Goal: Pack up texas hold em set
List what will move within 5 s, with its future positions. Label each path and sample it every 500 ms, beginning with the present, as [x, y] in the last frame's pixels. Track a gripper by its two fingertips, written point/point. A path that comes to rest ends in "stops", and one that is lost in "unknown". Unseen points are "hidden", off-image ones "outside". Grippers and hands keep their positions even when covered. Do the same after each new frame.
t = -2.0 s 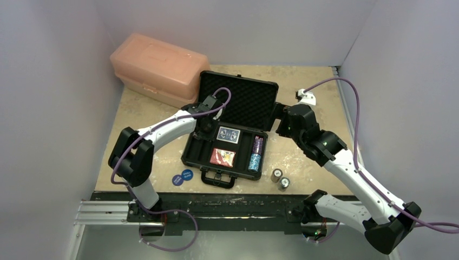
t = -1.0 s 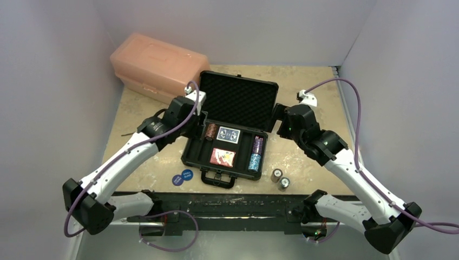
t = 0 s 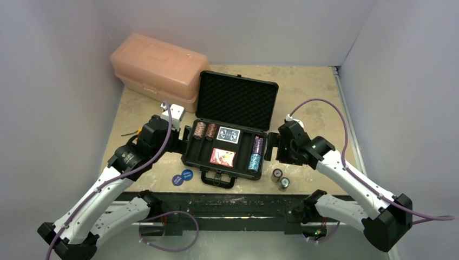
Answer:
brown poker chip stack: [276, 175] [276, 175] [276, 175] [276, 175] [276, 174] [276, 172] [271, 163] [261, 157] [244, 154] [229, 155] [214, 157]
robot's left gripper: [168, 132]/[187, 139] [166, 131]/[186, 138] [166, 131]/[186, 138] [167, 131]/[186, 138] [167, 131]/[186, 138] [167, 131]/[186, 138] [168, 132]/[187, 140] [176, 134]/[193, 144] [188, 140]/[201, 155] [199, 145]/[207, 164] [205, 147]/[212, 166]
robot's right gripper: [265, 157]/[287, 160] [267, 168]/[285, 171] [269, 170]/[283, 172] [269, 173]/[282, 174] [272, 174]/[282, 175] [272, 172]/[282, 172] [268, 160]/[278, 160] [260, 154]/[270, 155] [243, 151]/[252, 150] [227, 154]/[233, 152] [214, 155]/[219, 152]

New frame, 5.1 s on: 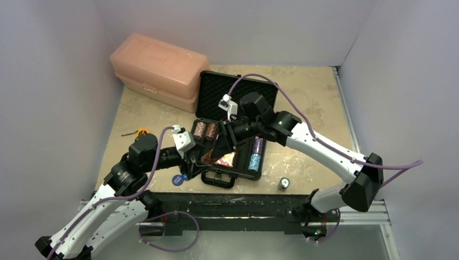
brown poker chip stack: [209, 157] [207, 156] [204, 155] [204, 155] [204, 155] [200, 152] [196, 148] [192, 146] stops
robot's left gripper: [206, 147]/[212, 165] [209, 151]/[213, 162] [209, 150]/[213, 160] [209, 150]/[213, 160] [207, 148]/[212, 157] [197, 147]/[203, 154] [189, 143]/[196, 148] [190, 140]/[198, 143] stops
robot's right gripper: [212, 155]/[217, 153] [208, 157]/[213, 155] [207, 156]/[211, 154] [205, 155]/[209, 153] [201, 150]/[210, 146] [206, 136]/[221, 131] [215, 132]/[232, 129] [219, 133]/[236, 131] [222, 134]/[240, 131] [223, 136]/[241, 133] [225, 138]/[244, 135]

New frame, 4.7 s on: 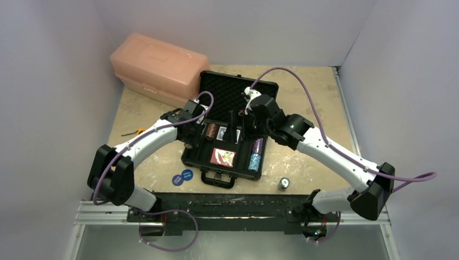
robot's left gripper: [188, 141]/[196, 144] [189, 141]/[197, 144] [188, 143]/[196, 146] [189, 142]/[196, 145] [185, 138]/[199, 144] [185, 141]/[193, 144] [189, 153]/[192, 154] [191, 154]/[193, 155] [192, 155]/[193, 155] [188, 148]/[193, 149] [177, 139]/[189, 141]
robot's right gripper: [224, 137]/[242, 134] [226, 138]/[245, 135] [230, 137]/[249, 134] [231, 139]/[249, 136] [232, 139]/[250, 136] [232, 138]/[250, 136] [233, 140]/[251, 137] stops

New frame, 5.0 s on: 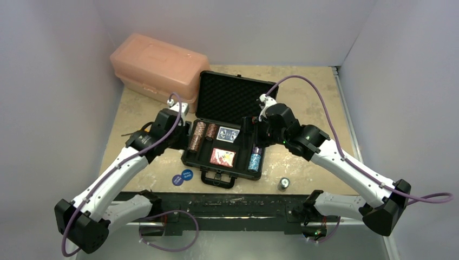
dark green poker chip stack: [283, 184] [283, 184] [283, 184] [283, 184] [283, 184] [283, 184] [283, 183] [276, 175] [268, 164] [257, 153] [241, 152]
robot's left gripper: [178, 139]/[189, 141] [172, 136]/[193, 142] [173, 136]/[194, 142] [172, 136]/[193, 142] [172, 136]/[193, 142] [172, 137]/[192, 142] [171, 137]/[191, 143] [171, 137]/[191, 143] [173, 137]/[192, 144] [180, 140]/[196, 151] [185, 143]/[199, 157]
robot's right gripper: [235, 142]/[254, 139] [247, 144]/[269, 144] [272, 163]/[295, 168] [277, 174]/[297, 179] [275, 177]/[293, 181] [277, 180]/[290, 183] [278, 182]/[288, 183] [275, 175]/[284, 177] [267, 160]/[277, 161] [258, 152]/[268, 151] [241, 150]/[249, 147]

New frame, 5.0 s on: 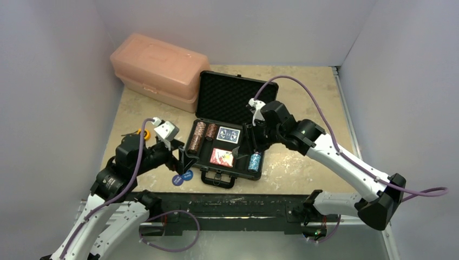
dark green poker chip stack: [240, 152] [232, 159] [225, 164] [209, 169] [203, 168] [201, 166] [201, 166] [201, 166] [201, 163] [200, 160] [200, 156]
robot's left gripper: [185, 144]/[199, 157] [190, 146]/[202, 161] [198, 153]/[207, 170] [203, 157]/[210, 175] [204, 159]/[211, 175] [202, 159]/[209, 172] [204, 162]/[208, 170] [203, 162]/[207, 170] [201, 162]/[206, 169] [198, 159]/[203, 166] [195, 158]/[201, 165]
robot's right gripper: [240, 150]/[247, 147] [233, 157]/[239, 152] [228, 163]/[232, 158] [216, 169]/[220, 163] [206, 164]/[209, 158] [204, 166]/[207, 161] [203, 165]/[206, 159] [201, 163]/[209, 153] [205, 157]/[216, 143] [219, 146]/[235, 134] [238, 130]/[259, 125]

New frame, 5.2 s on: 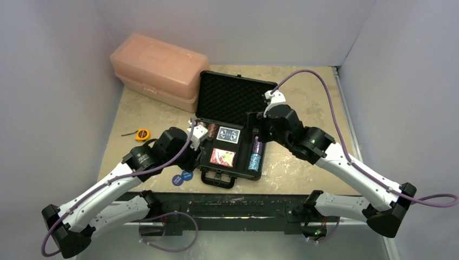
dark green poker chip stack: [200, 154] [202, 151] [203, 150] [204, 150] [205, 150] [205, 150] [205, 151] [205, 151] [207, 147] stops
robot's left gripper: [193, 156]/[200, 162] [197, 149]/[205, 154] [199, 148]/[207, 152] [199, 148]/[206, 151] [201, 146]/[209, 150] [200, 145]/[208, 148] [198, 142]/[211, 147] [197, 141]/[209, 145] [196, 156]/[201, 157] [202, 156]/[205, 157] [202, 154]/[205, 155]
robot's right gripper: [242, 131]/[263, 127] [248, 135]/[270, 131] [254, 132]/[276, 129] stops

